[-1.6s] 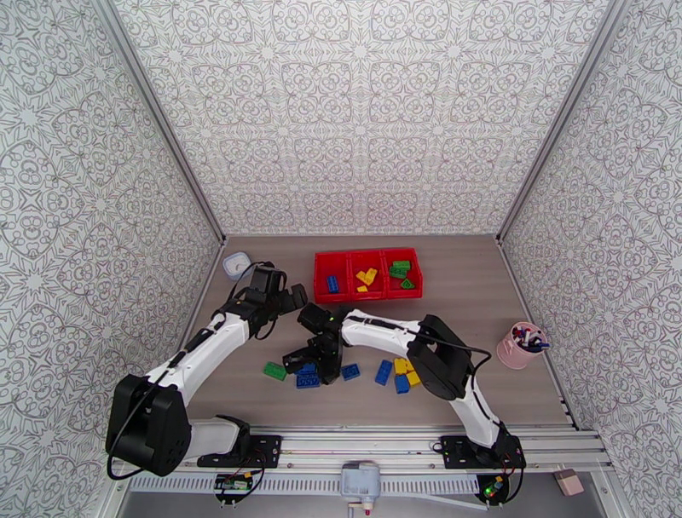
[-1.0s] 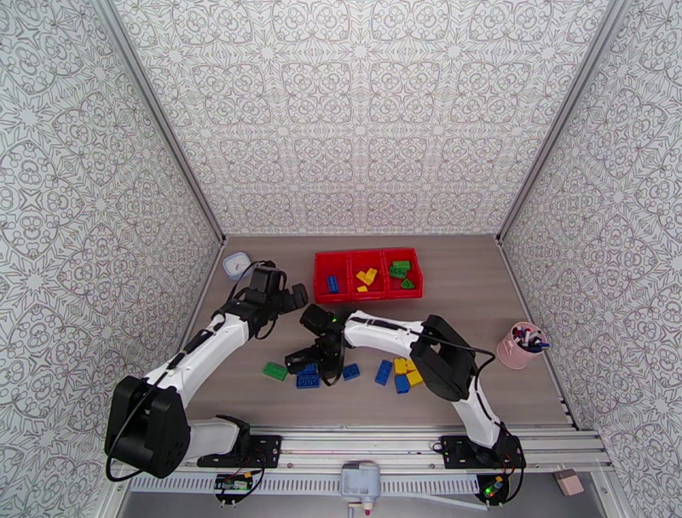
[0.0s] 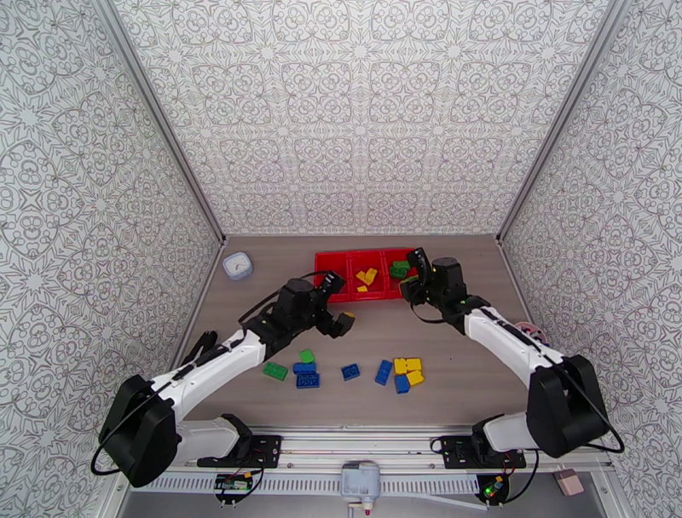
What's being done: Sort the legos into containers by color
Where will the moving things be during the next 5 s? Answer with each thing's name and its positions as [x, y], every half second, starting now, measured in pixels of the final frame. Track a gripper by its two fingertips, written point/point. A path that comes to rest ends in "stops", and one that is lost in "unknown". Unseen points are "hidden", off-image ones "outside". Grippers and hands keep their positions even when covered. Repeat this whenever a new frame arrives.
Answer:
green square lego brick: [408, 284] [401, 283] [395, 282] stops
short blue lego brick: [351, 372] [351, 372] [351, 372] [351, 372] [351, 369] [351, 353] [351, 341] hidden hidden [339, 268] [339, 268]
left gripper: [350, 317]/[338, 279] [353, 338]/[350, 298] [356, 360]/[363, 319] [354, 382]/[370, 346] [350, 381]/[360, 360] [349, 363]/[357, 346] [347, 342]/[352, 327] [342, 309]/[340, 293] [337, 276]/[328, 260] [340, 270]/[322, 240] [346, 295]/[320, 261]
right gripper: [406, 290]/[411, 275] [399, 276]/[410, 251] [395, 265]/[411, 232] [397, 270]/[417, 234] [399, 274]/[417, 237] [400, 279]/[419, 240] [400, 284]/[418, 245] [390, 293]/[405, 252] [380, 302]/[392, 260] [380, 305]/[392, 263] [370, 339]/[372, 296]

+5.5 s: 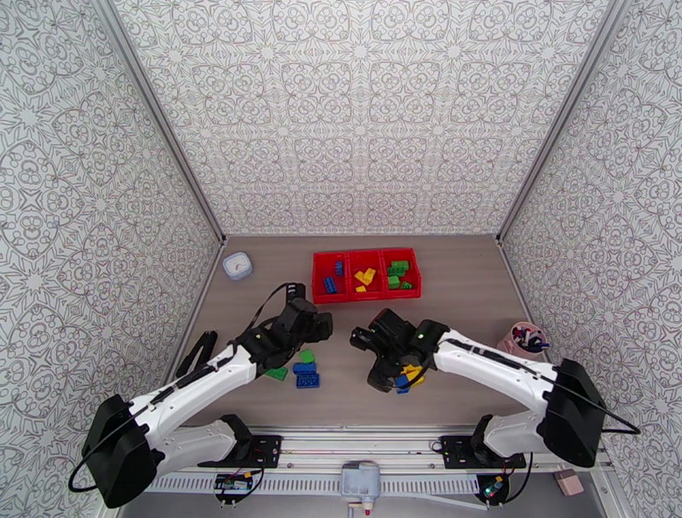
left gripper: [327, 320]/[297, 287] [321, 320]/[290, 287] [322, 320]/[292, 287] [322, 319]/[291, 286] [315, 313]/[282, 284] [307, 310]/[270, 283] [306, 313]/[269, 285] [305, 315]/[268, 288] [311, 332]/[276, 298] [315, 345]/[286, 314] [315, 350]/[292, 329]
right gripper: [375, 381]/[357, 337] [374, 388]/[362, 357] [376, 386]/[375, 361] [372, 374]/[373, 353] [360, 337]/[359, 318] [339, 300]/[340, 279] [332, 290]/[334, 262] [324, 280]/[328, 245] [334, 291]/[341, 251] [344, 305]/[352, 263] [348, 312]/[355, 270]

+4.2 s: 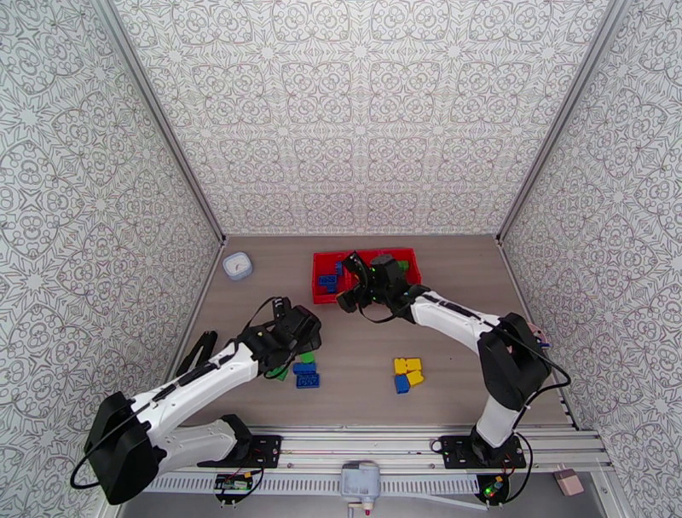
small green lego brick: [307, 356] hidden hidden hidden hidden hidden hidden hidden [403, 285] stops
left gripper: [315, 342]/[282, 305] [315, 347]/[288, 320] [315, 352]/[294, 335] [320, 349]/[304, 340] [345, 316]/[332, 303] [364, 294]/[352, 276] [374, 291]/[359, 265] [383, 288]/[366, 255] [384, 308]/[369, 270] [369, 357]/[363, 317] [357, 380]/[354, 341]
right gripper: [342, 301]/[351, 259] [346, 308]/[354, 266] [349, 315]/[357, 273] [355, 319]/[365, 277] [373, 309]/[392, 273] [387, 306]/[412, 271] [394, 310]/[421, 276] [402, 315]/[430, 280] [404, 325]/[431, 289] [398, 346]/[416, 315] [391, 362]/[404, 343]

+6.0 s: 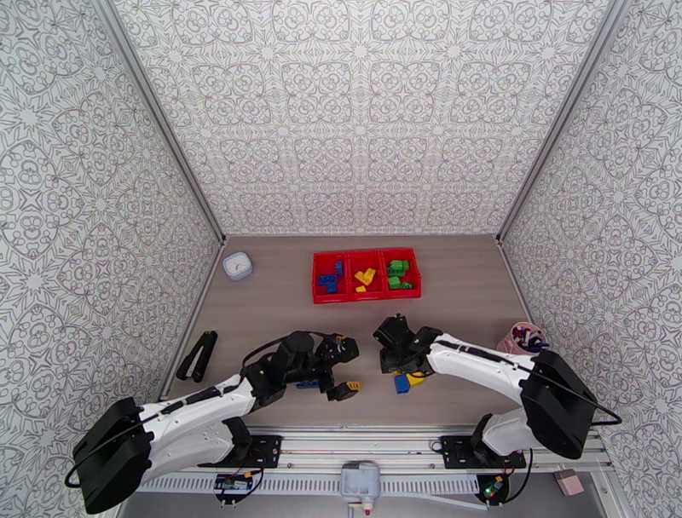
yellow lego brick: [401, 366] [401, 366] hidden hidden [371, 286] hidden [372, 284] stops
left gripper: [354, 387]/[352, 349] [354, 389]/[353, 351] [355, 382]/[351, 344] [355, 371]/[345, 334] [354, 363]/[340, 326] [343, 350]/[322, 316] [323, 345]/[291, 314] [314, 351]/[277, 324] [315, 350]/[279, 325] [323, 356]/[291, 325] [327, 365]/[300, 349]
right gripper: [388, 368]/[405, 354] [390, 369]/[406, 360] [386, 350]/[402, 342] [372, 304]/[385, 294] [360, 275]/[371, 261] [360, 277]/[378, 239] [358, 302]/[372, 259] [362, 309]/[375, 266] [362, 309]/[375, 266] [363, 311]/[376, 270] [364, 313]/[377, 272]

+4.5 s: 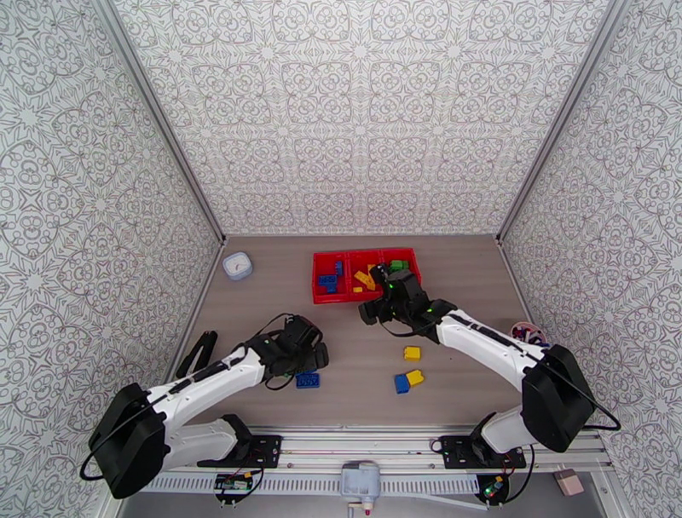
long blue lego brick: [305, 369] [305, 369] [305, 369] [303, 371] [308, 363] [315, 345] hidden hidden hidden hidden [332, 272]
left gripper: [323, 356]/[291, 325] [327, 365]/[300, 349] [321, 367]/[300, 355] [315, 368]/[299, 359] [317, 356]/[302, 352] [324, 329]/[308, 322] [328, 303]/[308, 287] [333, 276]/[309, 251] [330, 263]/[303, 233] [317, 270]/[287, 242] [304, 277]/[271, 251]
right gripper: [363, 311]/[376, 270] [364, 313]/[377, 272] [367, 314]/[379, 272] [368, 314]/[380, 273] [369, 314]/[385, 272] [370, 315]/[388, 273] [366, 321]/[381, 279] [363, 328]/[374, 284] [354, 342]/[359, 301] [340, 367]/[332, 334] [326, 392]/[305, 367]

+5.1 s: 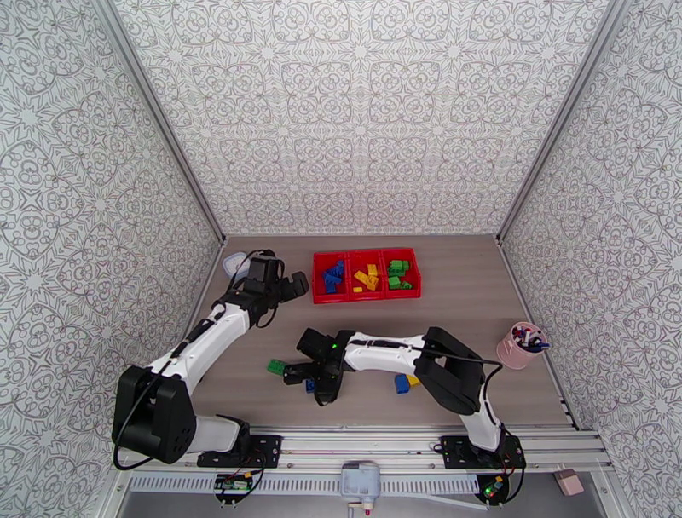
wide blue lego brick: [318, 385] [321, 383] hidden hidden hidden [338, 287] stops
left gripper: [302, 278]/[267, 253] [301, 280]/[266, 253] [305, 295]/[274, 266] [313, 319]/[289, 286] [318, 331]/[298, 297] [313, 325]/[286, 292] [301, 335]/[262, 309] [290, 355]/[257, 340] [288, 363]/[266, 352] [290, 361]/[271, 352] [292, 360]/[277, 351]
right gripper: [323, 398]/[299, 374] [327, 393]/[313, 374] [332, 358]/[328, 341] [338, 302]/[342, 287] [334, 279]/[342, 265] [328, 275]/[341, 245] [338, 289]/[352, 250] [348, 303]/[360, 263] [352, 306]/[364, 266] [355, 307]/[370, 266] [359, 307]/[375, 266]

